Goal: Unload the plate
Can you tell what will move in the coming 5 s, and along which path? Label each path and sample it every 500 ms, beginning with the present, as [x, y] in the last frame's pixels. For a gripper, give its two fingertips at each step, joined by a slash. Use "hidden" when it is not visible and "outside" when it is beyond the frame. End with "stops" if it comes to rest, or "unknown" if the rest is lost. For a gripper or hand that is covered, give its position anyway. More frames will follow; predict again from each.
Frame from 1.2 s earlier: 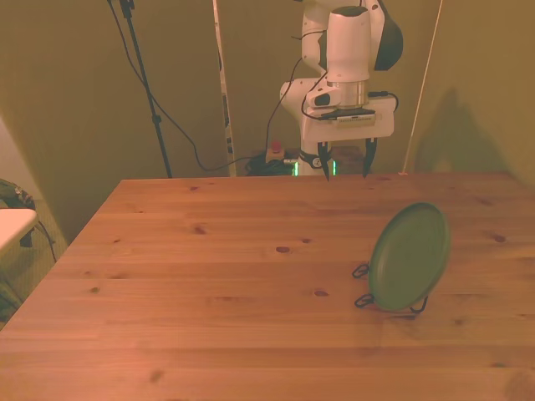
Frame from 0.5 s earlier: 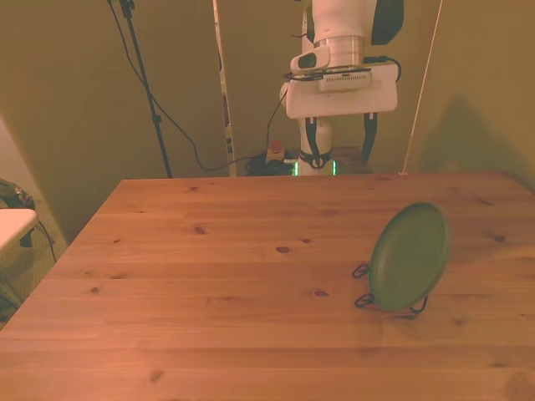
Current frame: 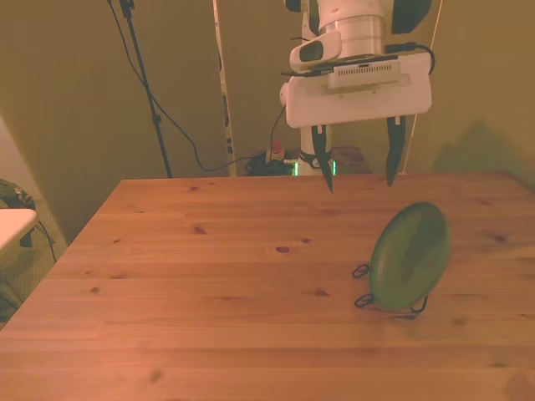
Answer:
green plate: [410, 256] [410, 256] [410, 256] [410, 256] [410, 256] [410, 256] [411, 256] [417, 256] [422, 245] [435, 198] [425, 177]
gripper: [333, 186]/[387, 181] [366, 184]/[420, 171] [411, 195]/[462, 172] [411, 210]/[460, 185] [424, 222]/[472, 196] [431, 221]/[475, 197] [439, 217]/[465, 203] [444, 212]/[450, 209] [448, 203]/[448, 203] [466, 149]/[466, 149] [468, 94]/[468, 94]

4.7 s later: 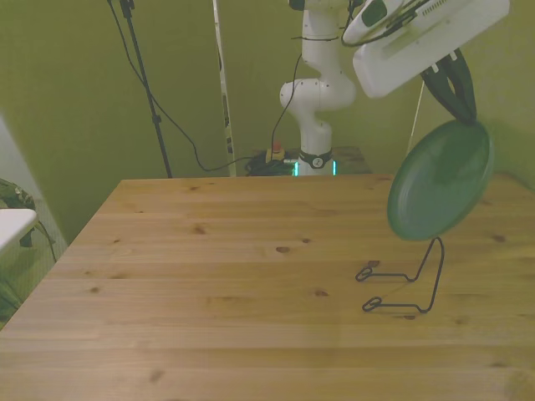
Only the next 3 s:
green plate: [441, 180] [414, 175] [389, 175] [371, 199] [356, 219] [353, 228] [352, 230]
gripper: [467, 120]/[467, 120] [466, 95]/[466, 95] [419, 140]/[419, 140] [394, 177]/[394, 177] [393, 192]/[393, 192] [390, 205]/[390, 205] [395, 209]/[395, 209]

